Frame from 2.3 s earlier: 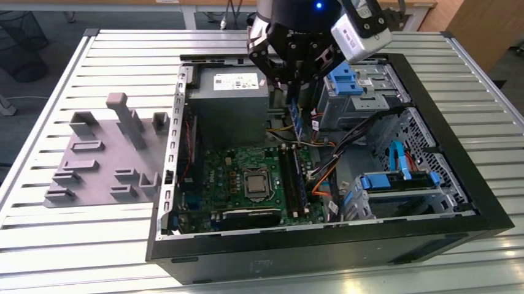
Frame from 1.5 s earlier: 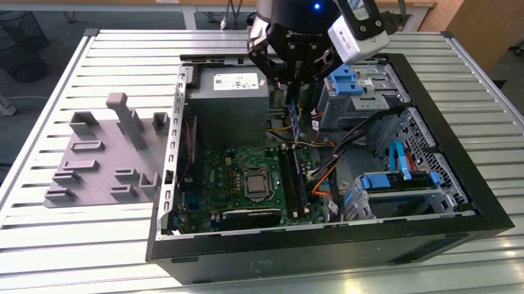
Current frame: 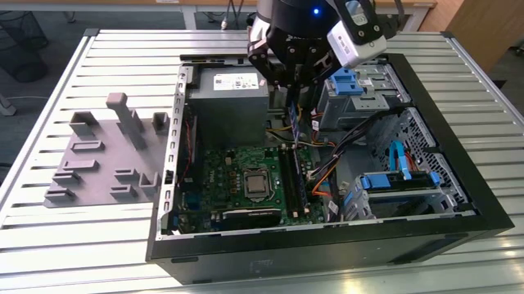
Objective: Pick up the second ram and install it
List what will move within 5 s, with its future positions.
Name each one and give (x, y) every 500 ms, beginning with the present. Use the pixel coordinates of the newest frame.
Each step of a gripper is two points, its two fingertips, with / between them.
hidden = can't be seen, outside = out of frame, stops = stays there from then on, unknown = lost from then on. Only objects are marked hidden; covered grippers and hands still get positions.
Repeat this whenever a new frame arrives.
blue RAM stick: (292, 108) (292, 111) (292, 115) (292, 118) (293, 121) (293, 124) (293, 126) (294, 129) (294, 131) (294, 134) (294, 137)
gripper: (292, 110)/(289, 110) (292, 111)/(289, 111) (292, 116)/(289, 116) (292, 118)/(289, 118) (293, 119)/(290, 119) (293, 122)/(290, 122) (293, 125)/(290, 125) (292, 127)/(290, 127) (293, 129)/(291, 129) (292, 132)/(290, 132) (293, 133)/(291, 134)

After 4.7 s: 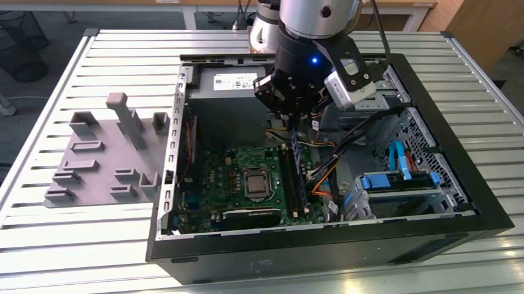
blue RAM stick: (294, 136) (294, 138) (294, 140) (295, 143) (295, 145) (295, 146) (295, 148) (295, 149) (295, 151) stops
gripper: (293, 132)/(290, 132) (293, 134)/(291, 134) (293, 136)/(291, 136) (293, 137)/(291, 137) (293, 138)/(290, 138) (293, 139)/(290, 139) (293, 140)/(291, 140) (293, 141)/(291, 141) (294, 142)/(292, 142) stops

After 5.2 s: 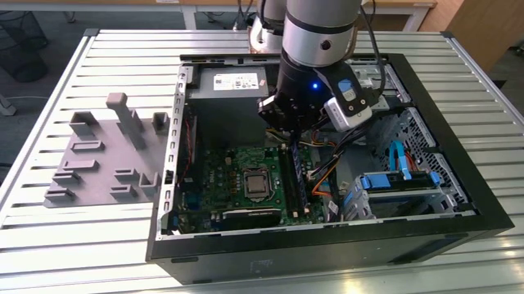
blue RAM stick: (296, 154) (296, 157) (296, 159) (296, 161) (296, 164) (296, 165) (296, 167) stops
gripper: (294, 146)/(292, 146) (293, 148)/(291, 148) (293, 149)/(291, 149) (293, 151)/(291, 151) (292, 152)/(290, 152) (292, 153)/(290, 153) (292, 154)/(290, 154) stops

